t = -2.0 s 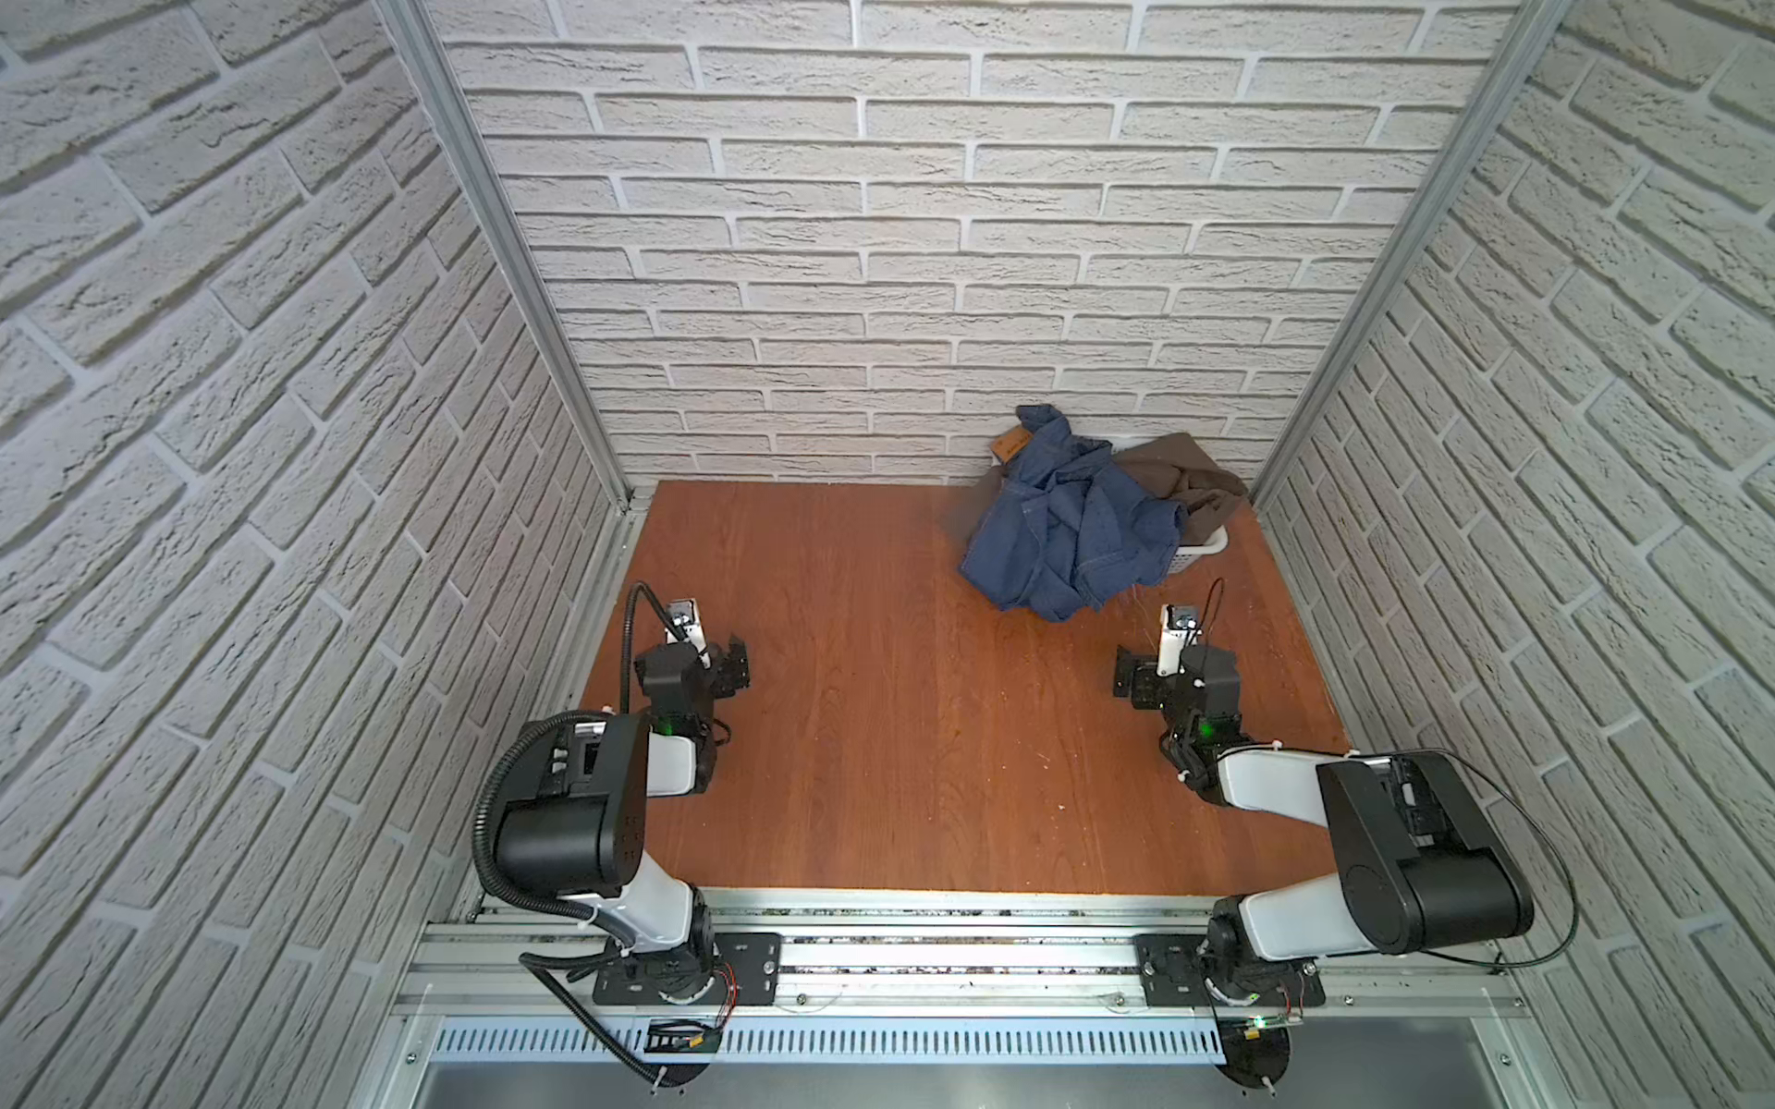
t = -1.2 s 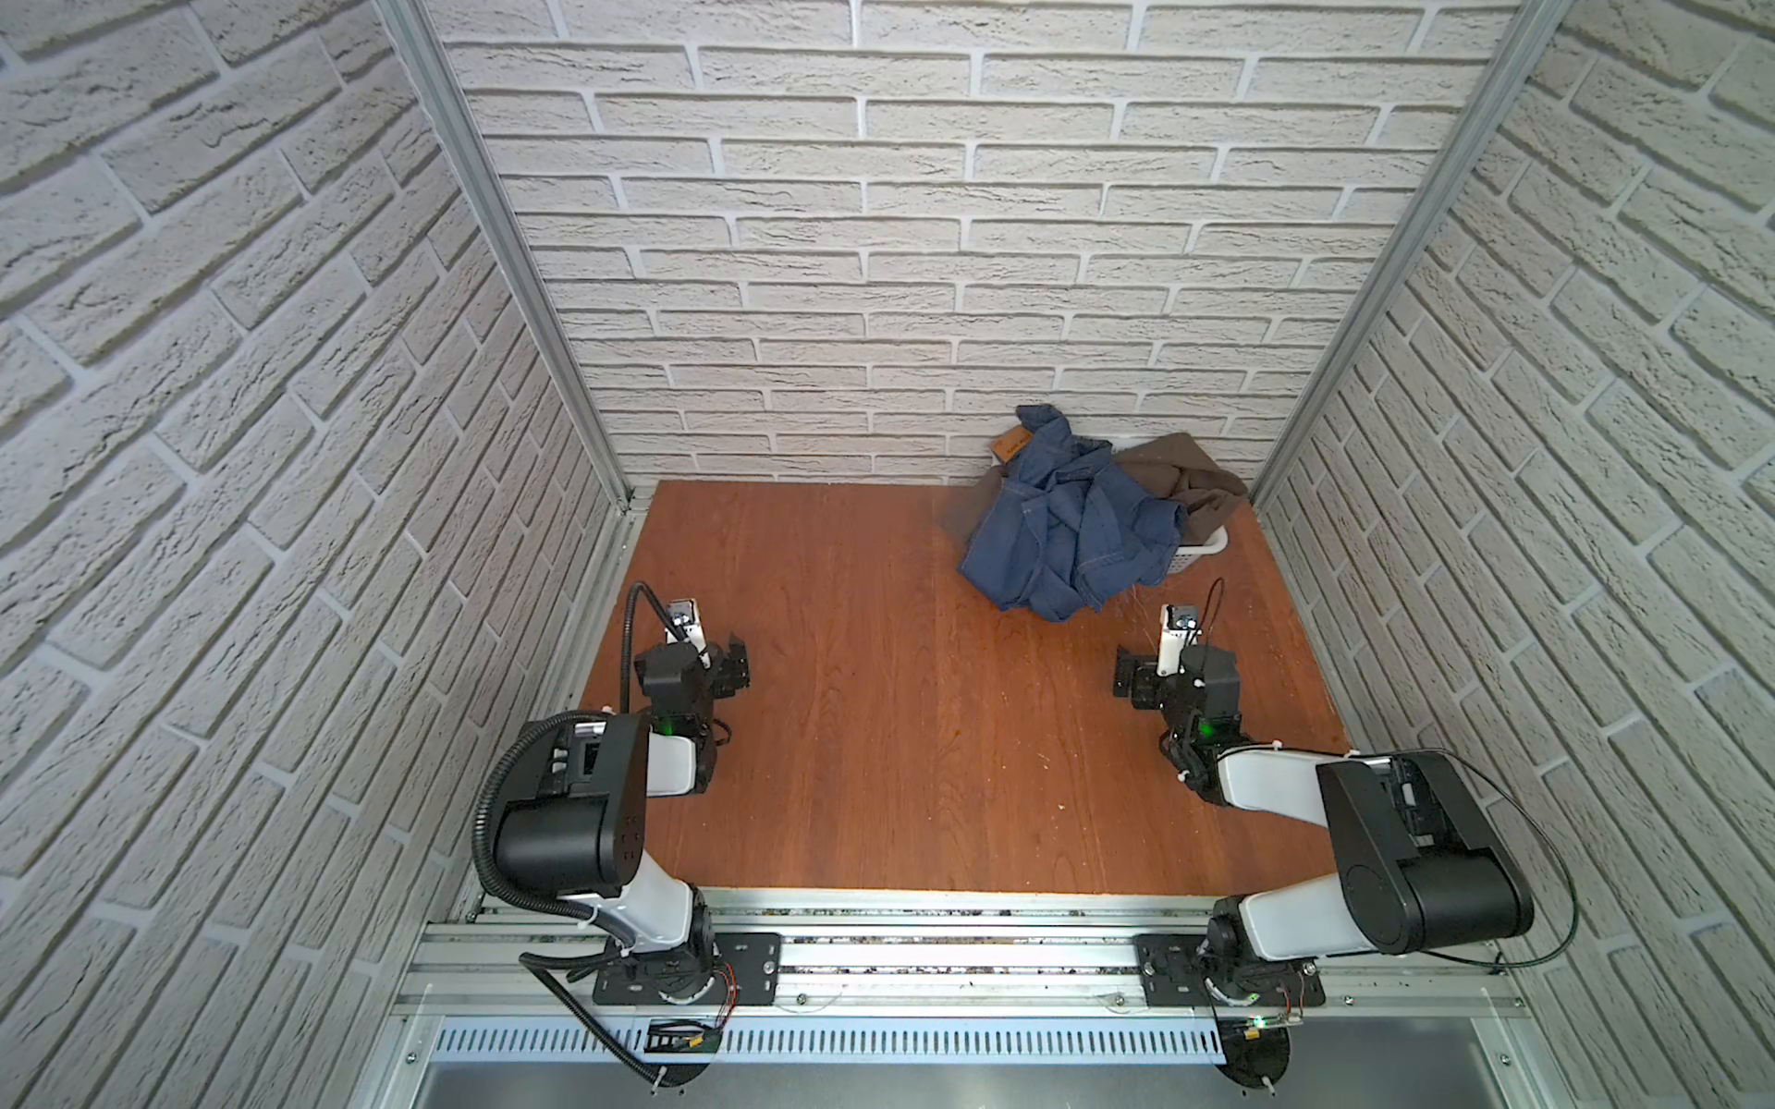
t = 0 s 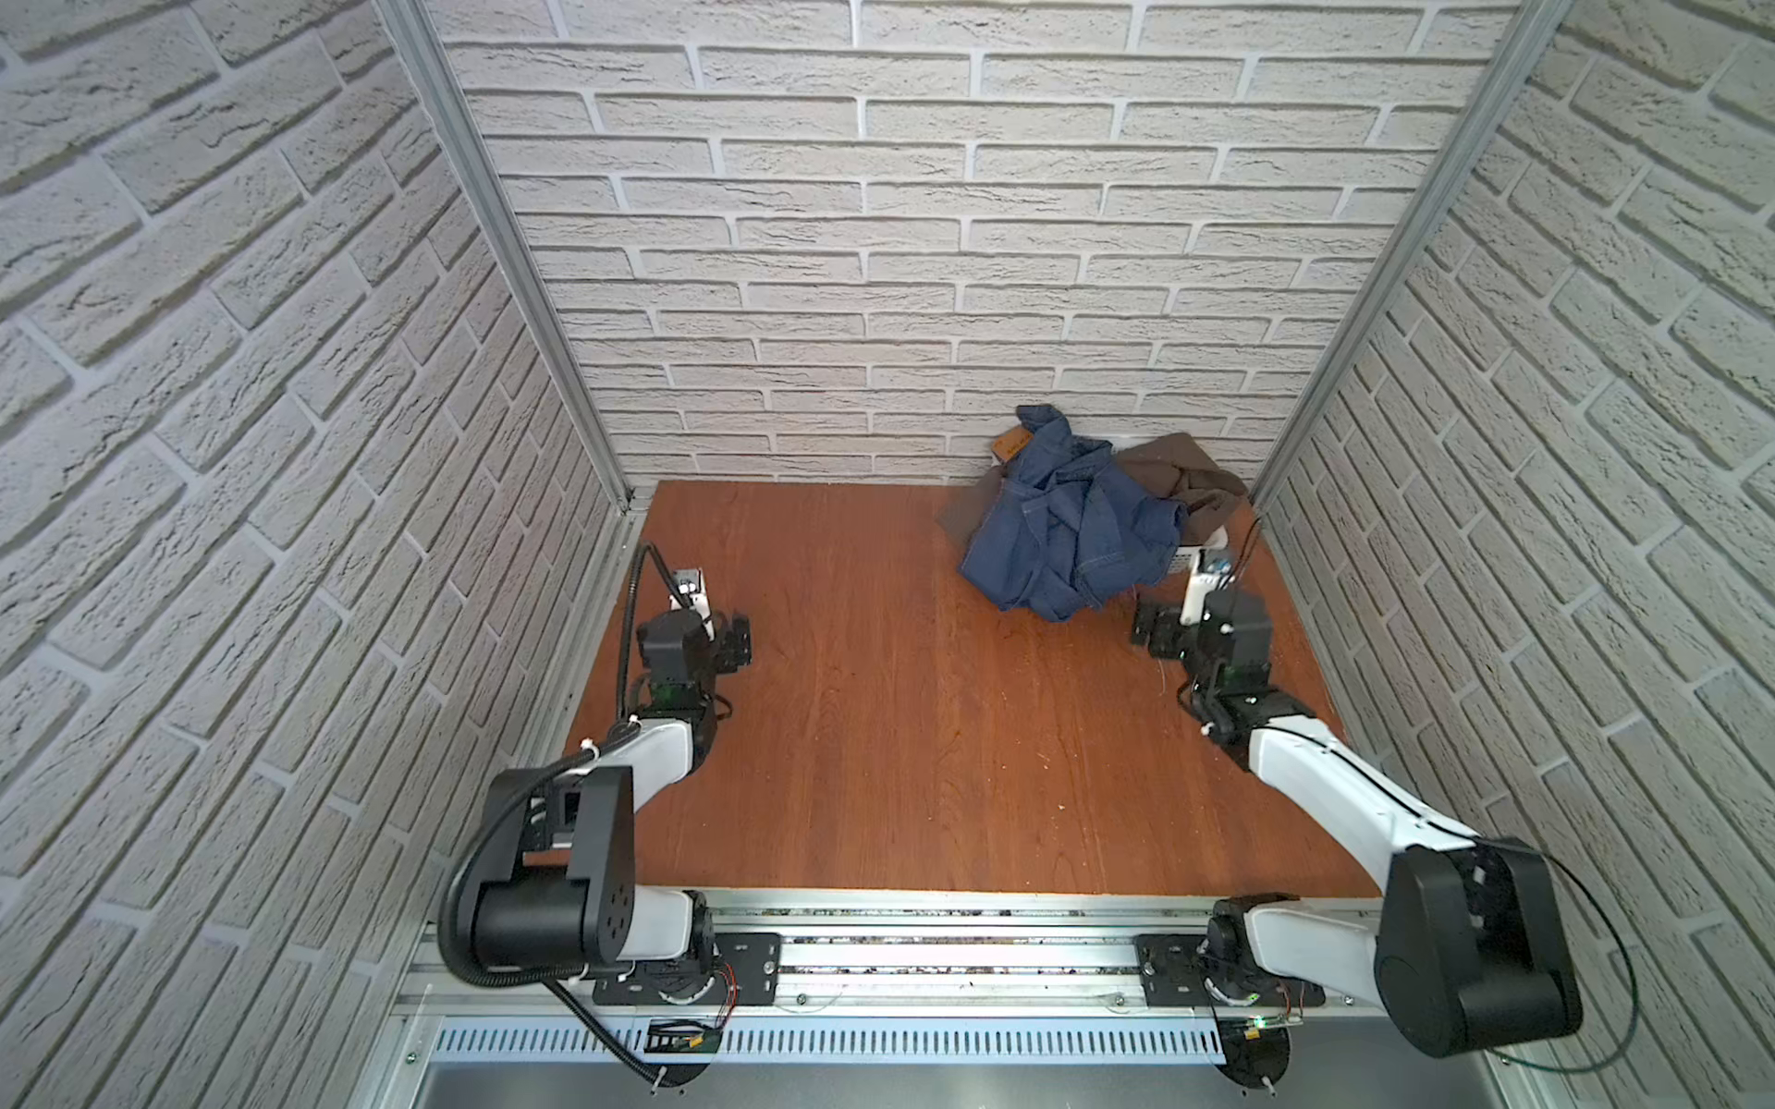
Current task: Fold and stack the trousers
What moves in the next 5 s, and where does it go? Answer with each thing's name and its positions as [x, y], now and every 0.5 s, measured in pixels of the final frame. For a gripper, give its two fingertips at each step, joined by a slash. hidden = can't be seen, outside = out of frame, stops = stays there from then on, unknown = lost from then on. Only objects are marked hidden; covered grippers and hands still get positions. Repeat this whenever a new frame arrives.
blue jeans: [1065, 524] [1065, 524] [1065, 524] [1067, 524] [1070, 524] [1068, 524] [1061, 524] [1051, 507] [1041, 487] [998, 583] [1050, 660]
robot's left gripper: [666, 625]/[730, 614] [706, 588]/[775, 571] [715, 639]/[783, 621] [717, 641]/[785, 624] [732, 640]/[799, 625] [736, 632]/[804, 618] [740, 632]/[808, 619] [733, 629]/[802, 615] [709, 637]/[781, 618] [683, 659]/[755, 633] [668, 679]/[740, 648]
robot's right gripper: [1140, 603]/[1207, 610] [1066, 514]/[1131, 525] [1029, 528]/[1074, 530] [1043, 517]/[1044, 517] [1083, 464]/[1125, 473] [1044, 500]/[1094, 518] [1039, 516]/[1070, 528] [1063, 483]/[1067, 485] [1109, 339]/[1113, 340] [987, 503]/[991, 502] [1034, 606]/[1039, 607]

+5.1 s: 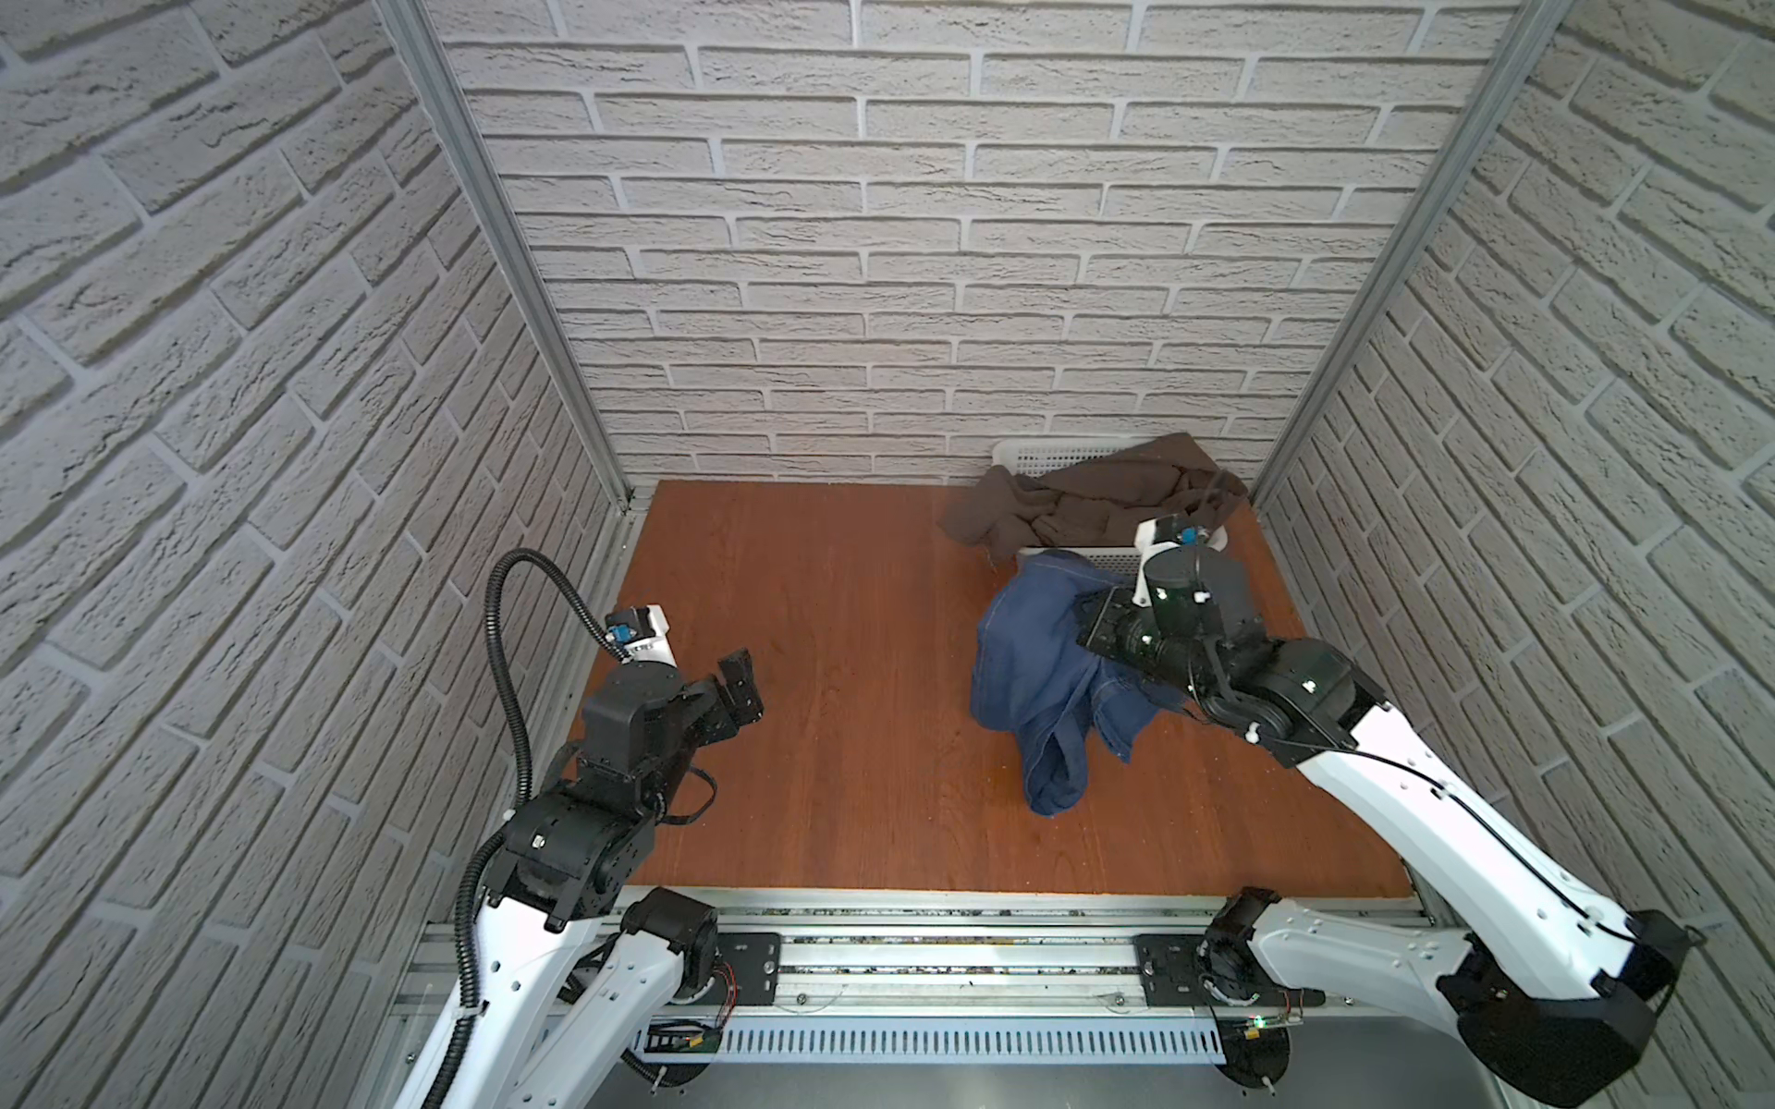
blue jeans: [1068, 665] [998, 688] [938, 695] [926, 696] [926, 696] [940, 699] [985, 701] [1021, 701] [1010, 694] [973, 671] [945, 655]
robot's left gripper: [669, 679]/[740, 647] [674, 682]/[742, 648] [718, 690]/[784, 662] [776, 690]/[837, 663] [770, 690]/[831, 662] [768, 690]/[829, 662] [813, 698]/[866, 670] [913, 697]/[961, 680] [937, 702]/[946, 698] [682, 584]/[683, 583] [536, 630]/[536, 629]
robot's right gripper: [1070, 602]/[1076, 604] [1009, 596]/[1035, 616] [1037, 591]/[1105, 621] [1083, 623]/[1140, 662] [1071, 628]/[1100, 675] [1076, 659]/[1078, 662] [1166, 607]/[1166, 608] [1188, 626]/[1189, 627] [1191, 630]/[1191, 631] [1235, 627]/[1236, 628] [1289, 640]/[1289, 641]

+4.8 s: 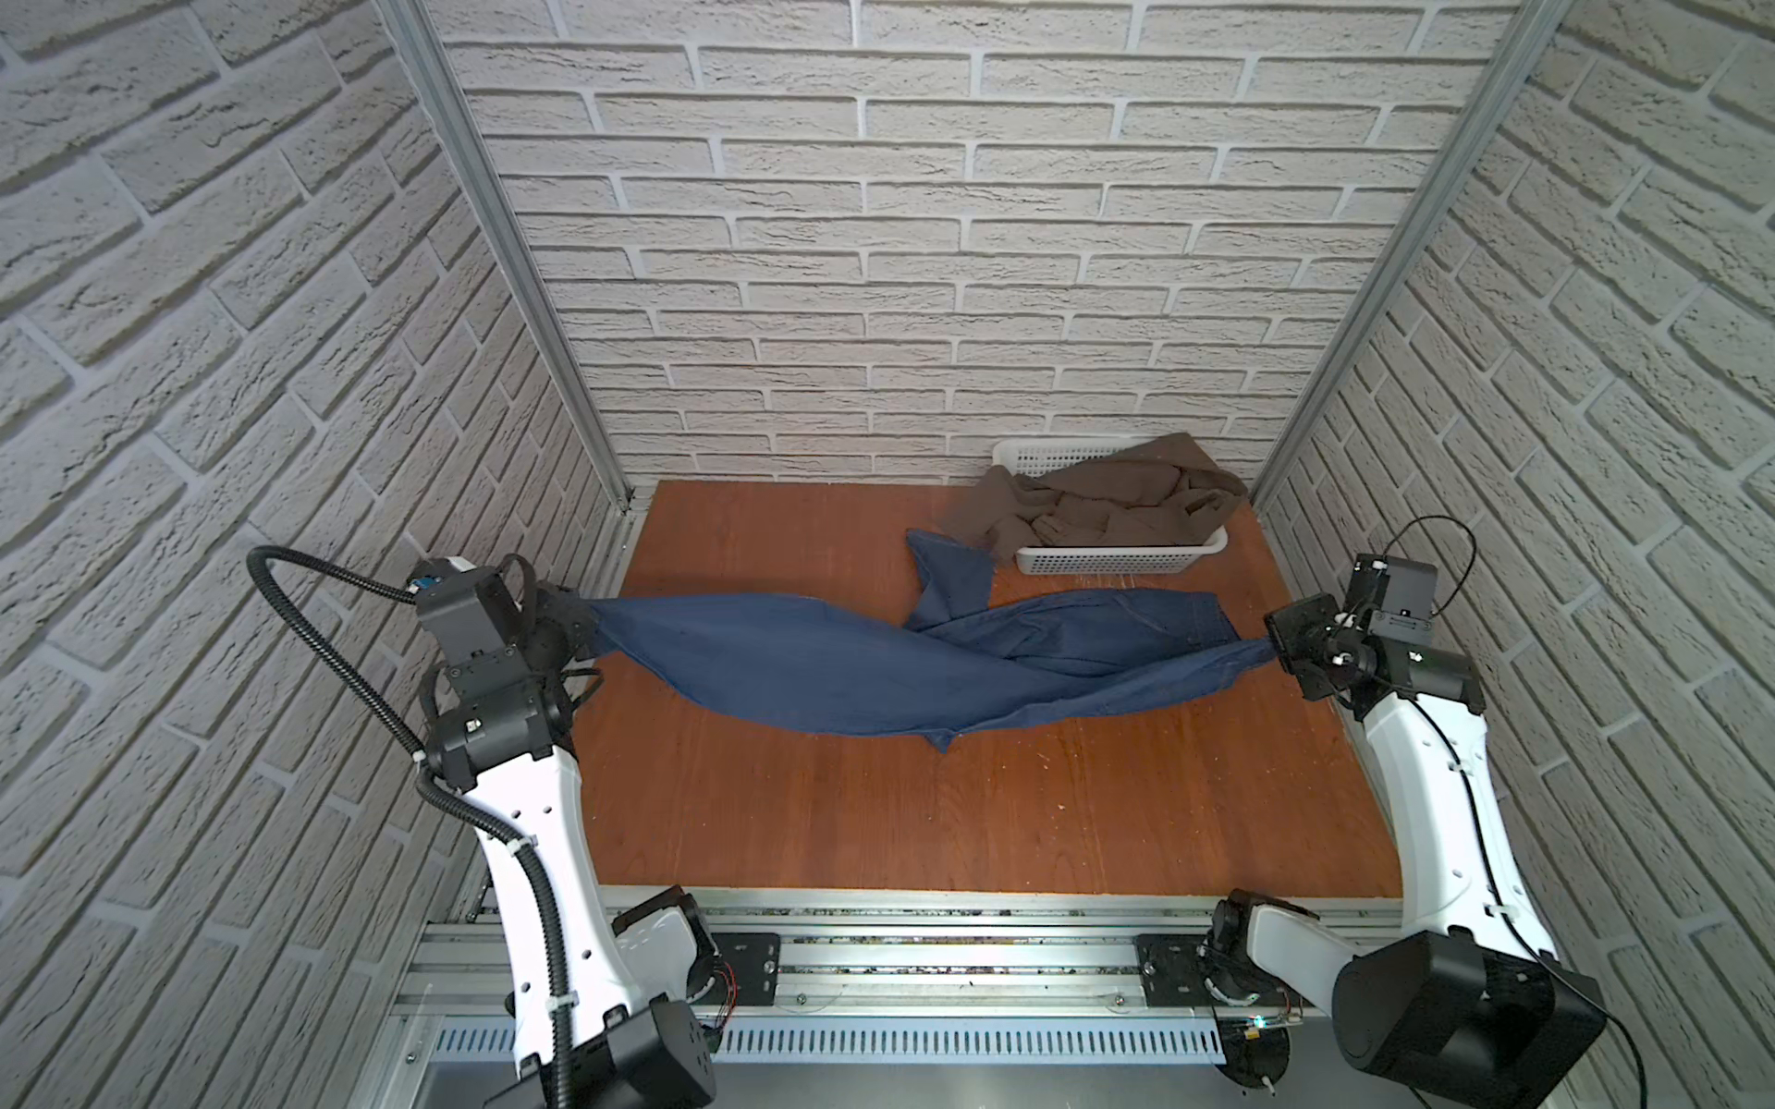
blue jeans: [943, 654] [949, 657] [944, 659] [964, 684] [989, 715] [1015, 746] [1015, 746] [1015, 746] [1010, 742] [1003, 738] [979, 735]
robot's left gripper: [549, 606]/[550, 605] [553, 607]/[553, 606] [512, 616]/[512, 615] [551, 758]/[551, 757] [547, 801]/[556, 755] [637, 684]/[665, 641] [844, 564]/[880, 544] [895, 551]/[924, 536] [921, 555]/[924, 554] [821, 500]/[821, 500] [664, 526]/[664, 526]
robot's right gripper: [1278, 633]/[1278, 634] [1254, 617]/[1254, 618] [1283, 583]/[1284, 584] [1305, 754]/[1305, 755] [1313, 762]/[1340, 811] [1242, 678]/[1264, 720] [1168, 643]/[1185, 673] [1156, 629]/[1171, 653] [1157, 633]/[1173, 657] [1186, 657]/[1204, 682] [1201, 676]/[1220, 701]

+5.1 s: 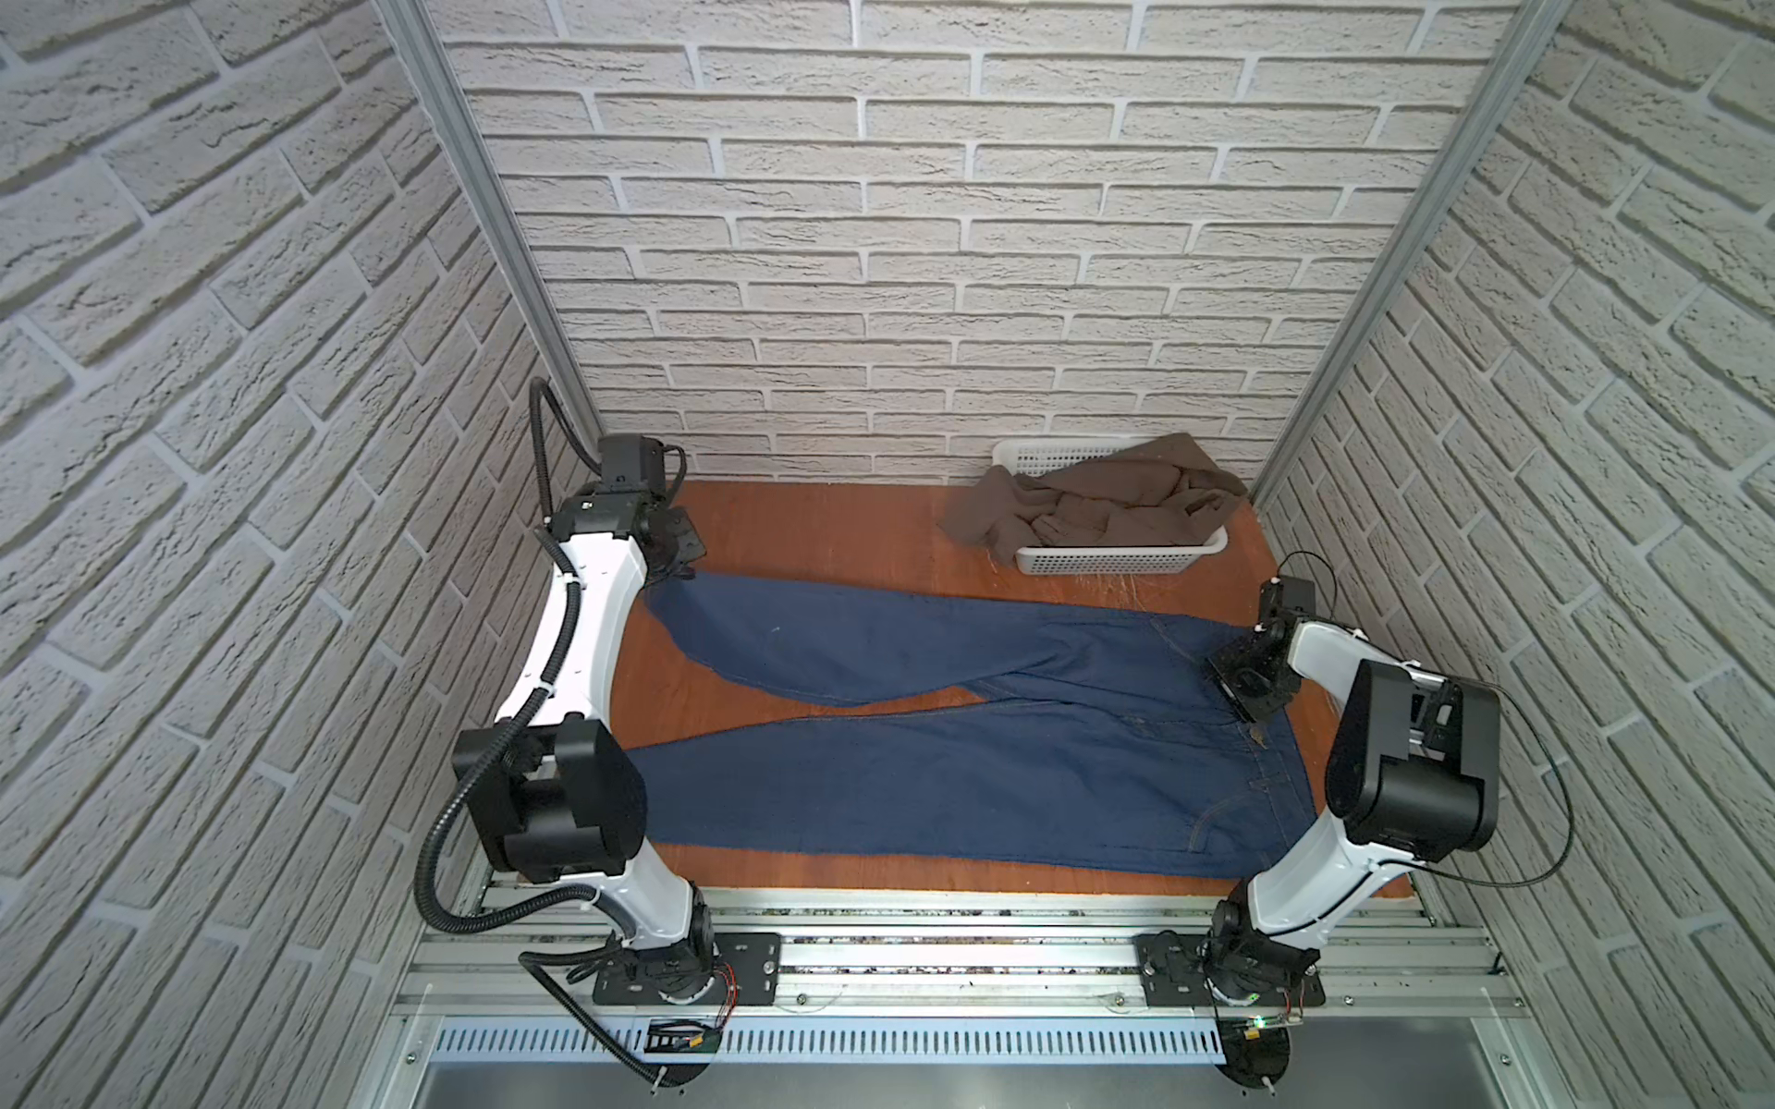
robot's left gripper: [665, 555]/[665, 555] [670, 551]/[670, 551] [688, 526]/[694, 522] [657, 551]/[696, 526] [673, 625]/[701, 600] [690, 599]/[690, 599] [634, 572]/[634, 572] [714, 576]/[714, 576] [785, 628]/[828, 624] [806, 619]/[850, 612] [838, 655]/[881, 654]
robot's right gripper: [1210, 682]/[1229, 709] [1230, 696]/[1248, 723] [1234, 667]/[1252, 693] [1199, 647]/[1220, 673] [1189, 652]/[1209, 677] stops

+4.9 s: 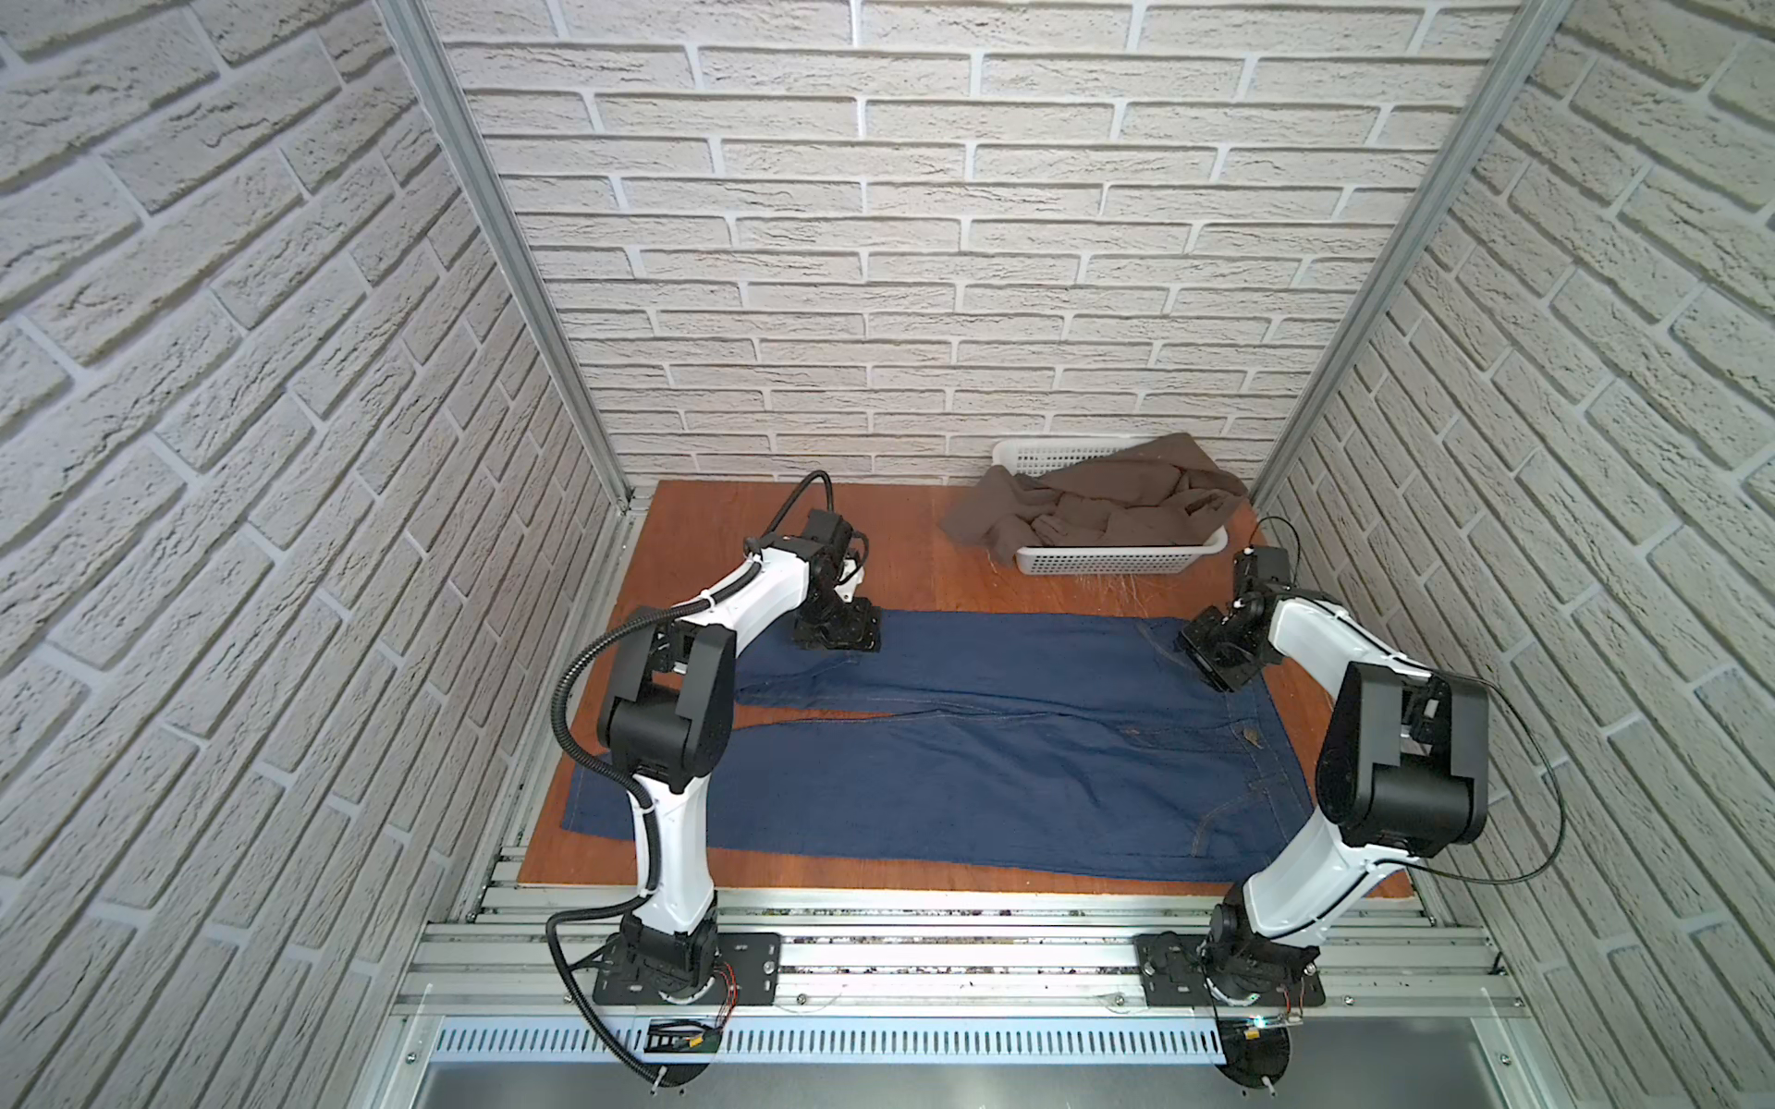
robot's left gripper: [834, 647]/[879, 644] [837, 666]/[856, 668] [799, 647]/[801, 647] [589, 676]/[636, 643] [687, 662]/[724, 640] [712, 636]/[744, 618] [725, 609]/[761, 589] [688, 653]/[734, 622] [705, 789]/[744, 747] [679, 788]/[717, 740] [677, 749]/[717, 703]
robot's right gripper: [1177, 651]/[1197, 675] [1176, 651]/[1196, 675] [1175, 652]/[1195, 675] [1172, 652]/[1193, 675] [1167, 658]/[1187, 682] [1173, 644]/[1193, 665] [1184, 621]/[1202, 642] [1206, 632]/[1230, 660] [1188, 726]/[1215, 756] [1215, 759]/[1242, 792] [1246, 690]/[1274, 723]

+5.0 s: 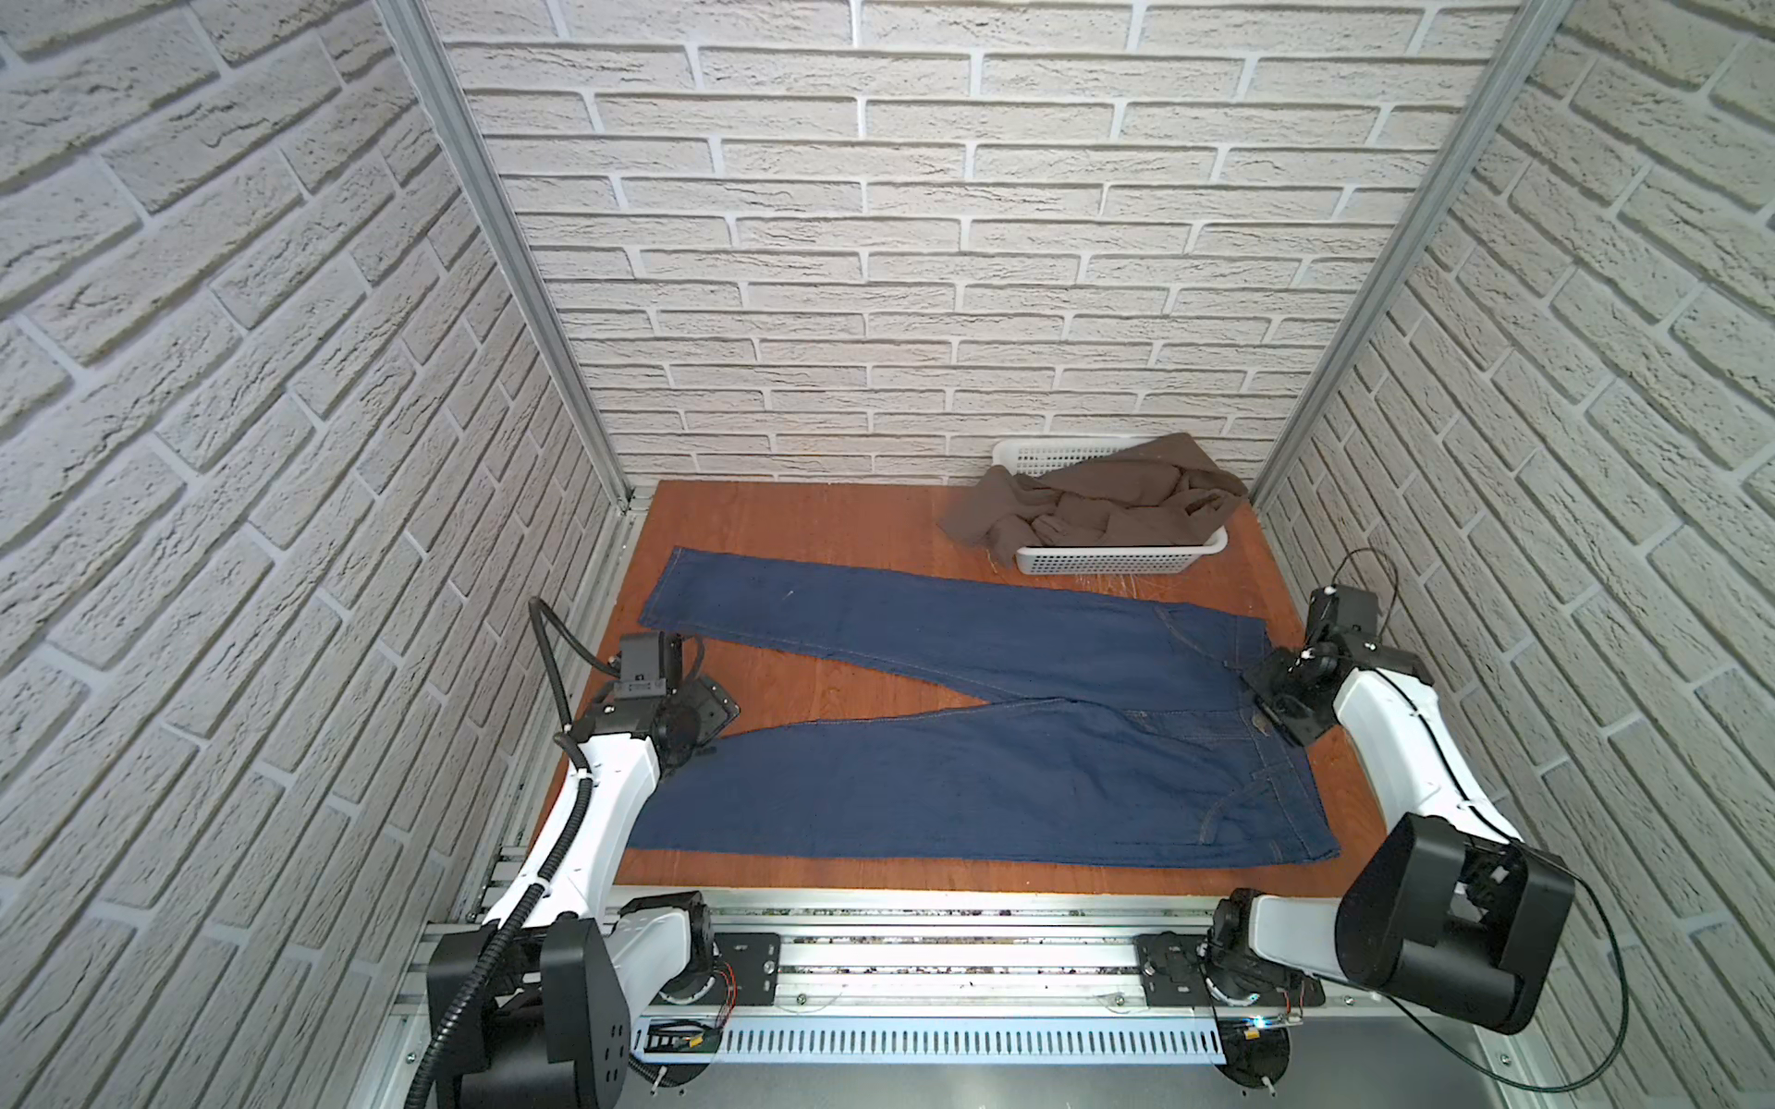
robot's left gripper: [677, 748]/[717, 703] [684, 672]/[730, 635] [709, 650]/[755, 620] [714, 650]/[759, 620] [714, 646]/[759, 617] [710, 646]/[757, 617] [707, 636]/[753, 607] [704, 629]/[752, 600] [702, 632]/[749, 604] stops
robot's right gripper: [1246, 689]/[1275, 722] [1244, 609]/[1271, 636] [1247, 622]/[1272, 648] [1248, 644]/[1268, 663] [1250, 652]/[1253, 654] [1268, 632]/[1269, 633] [1275, 637]/[1277, 638] [1279, 607]/[1302, 628] [1259, 606]/[1279, 625] [1258, 608]/[1262, 612] [1275, 597]/[1276, 598]

